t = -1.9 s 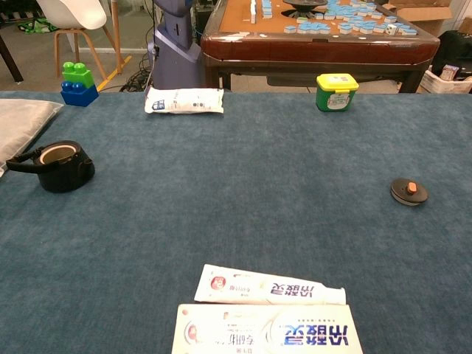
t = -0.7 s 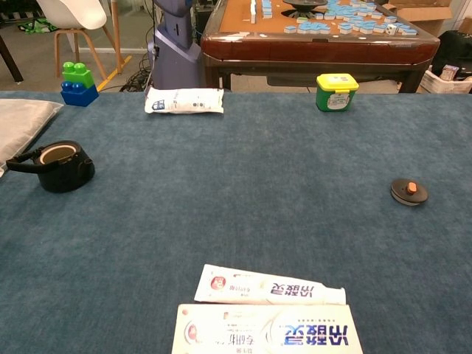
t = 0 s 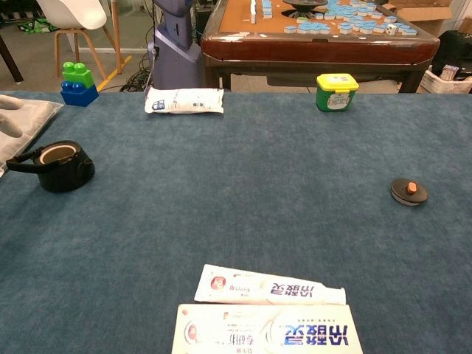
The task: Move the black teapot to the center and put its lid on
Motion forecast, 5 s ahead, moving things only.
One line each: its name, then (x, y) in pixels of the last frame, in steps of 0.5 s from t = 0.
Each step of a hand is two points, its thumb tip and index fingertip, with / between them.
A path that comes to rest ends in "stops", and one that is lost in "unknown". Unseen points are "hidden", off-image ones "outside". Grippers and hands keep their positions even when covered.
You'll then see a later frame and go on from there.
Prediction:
left robot hand: (0, 161)/(20, 135) (15, 164)/(52, 137) (34, 161)/(69, 135) (38, 161)/(63, 144) (28, 167)/(55, 146) (22, 168)/(51, 147) (23, 172)/(53, 146) (18, 175)/(49, 148) (19, 181)/(49, 155) (22, 180)/(48, 160) (27, 178)/(47, 164)

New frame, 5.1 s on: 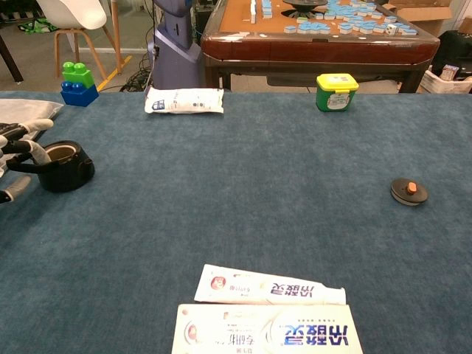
black teapot: (60, 166) (60, 166) (60, 165) (59, 168) (60, 180) (69, 179) (74, 179) (89, 185) (125, 197) (171, 203) (199, 201)
left robot hand: (29, 178)/(47, 164) (35, 174)/(44, 173) (33, 170)/(41, 172) (32, 166)/(39, 169) (44, 155)/(50, 156) (52, 144)/(58, 146) (57, 141)/(63, 143) (73, 144)/(78, 146) (111, 153)/(117, 154) (159, 154)/(164, 154) (194, 154)/(199, 152)

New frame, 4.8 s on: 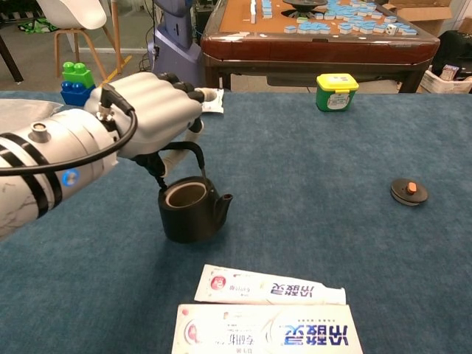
black teapot: (192, 202) (210, 201) (236, 201) (246, 205) (245, 213) (239, 218) (229, 221) (212, 228) (211, 229) (208, 230) (195, 231)
left robot hand: (181, 152)/(186, 150) (212, 158)/(218, 155) (239, 162)/(245, 159) (250, 168)/(256, 165) (246, 183)/(252, 179) (224, 195)/(234, 188) (198, 205)/(212, 196) (173, 219)/(193, 201) (172, 230)/(201, 196) (165, 227)/(196, 195) (149, 218)/(180, 187)

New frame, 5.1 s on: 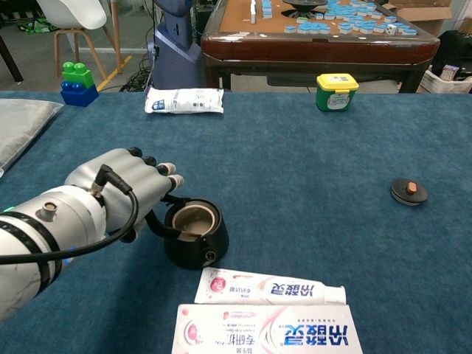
left robot hand: (146, 217)/(177, 186) (139, 214)/(171, 181) (129, 185)/(166, 147) (113, 141)/(160, 97) (2, 129)/(66, 73) outside outside outside outside outside outside

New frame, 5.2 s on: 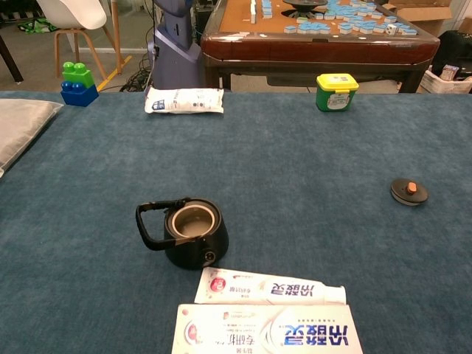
right robot hand: outside (471, 184)/(462, 146) (468, 190)/(446, 151) (458, 201)/(419, 161) (438, 209)/(401, 168) (429, 212)/(394, 176) (423, 211)/(393, 179) (418, 210)/(392, 180) (415, 208)/(392, 181) (414, 206)/(392, 181) (414, 204)/(392, 181)

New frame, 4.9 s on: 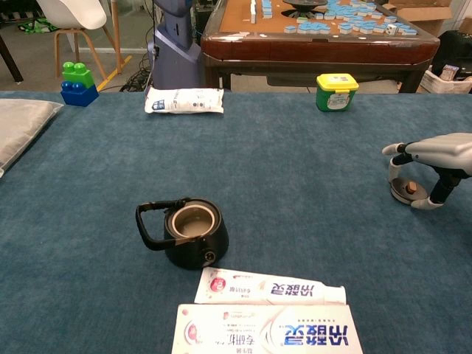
black teapot lid with orange knob: (409, 191) (410, 192) (403, 184) (367, 187) (322, 193) (270, 203) (236, 206) (212, 209) (195, 212) (200, 207) (200, 207)
right robot hand: (414, 204)/(392, 181) (414, 205)/(392, 182) (409, 198)/(383, 174) (373, 201)/(347, 176) (329, 210)/(301, 181) (276, 221)/(252, 191) (243, 225)/(219, 194) (218, 229)/(195, 197) (200, 231)/(178, 199) (204, 224)/(183, 194) (205, 224)/(184, 194)

